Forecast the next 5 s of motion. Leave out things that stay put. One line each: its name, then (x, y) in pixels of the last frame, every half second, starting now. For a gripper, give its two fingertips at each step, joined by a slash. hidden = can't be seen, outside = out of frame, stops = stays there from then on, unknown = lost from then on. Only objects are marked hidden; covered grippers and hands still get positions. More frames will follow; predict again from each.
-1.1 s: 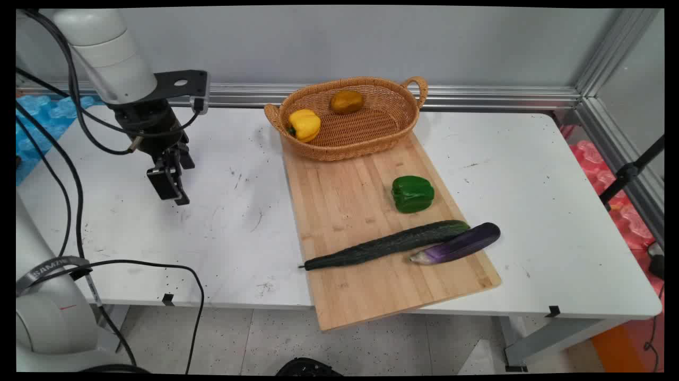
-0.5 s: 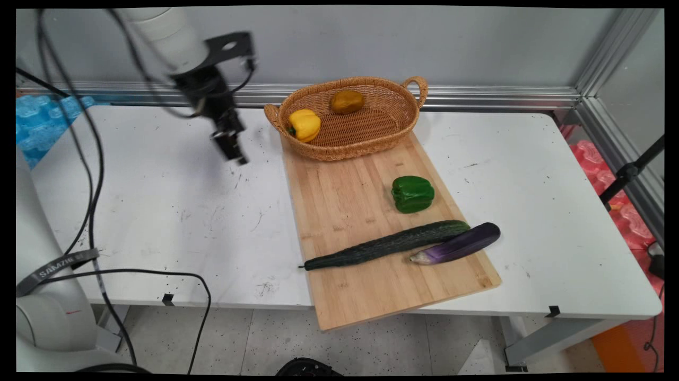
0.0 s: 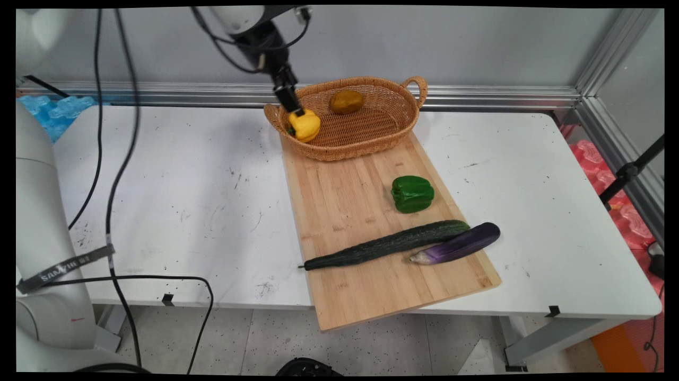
black two-finger gripper: (300, 114)/(294, 86) (326, 91)/(320, 64) (341, 89)/(335, 64) (347, 98)/(342, 73) (350, 106)/(346, 81) (351, 108)/(347, 84) (354, 113)/(350, 90) (359, 114)/(354, 91) stops

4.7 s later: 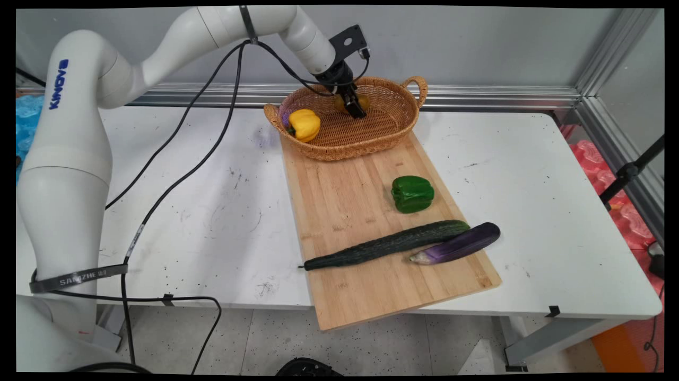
brown potato: (351, 104) (351, 104) (352, 104) (353, 105) (355, 108) (372, 98) (393, 93) (402, 112) (394, 139) (371, 170) (356, 189)
black two-finger gripper: (362, 116)/(356, 93) (360, 117)/(355, 94) (360, 117)/(355, 94) (359, 117)/(355, 98) (361, 117)/(357, 103) (378, 106)/(374, 92) (400, 102)/(395, 87) (409, 123)/(404, 106) (401, 150)/(396, 132) (378, 181)/(373, 163) (361, 200)/(358, 182)

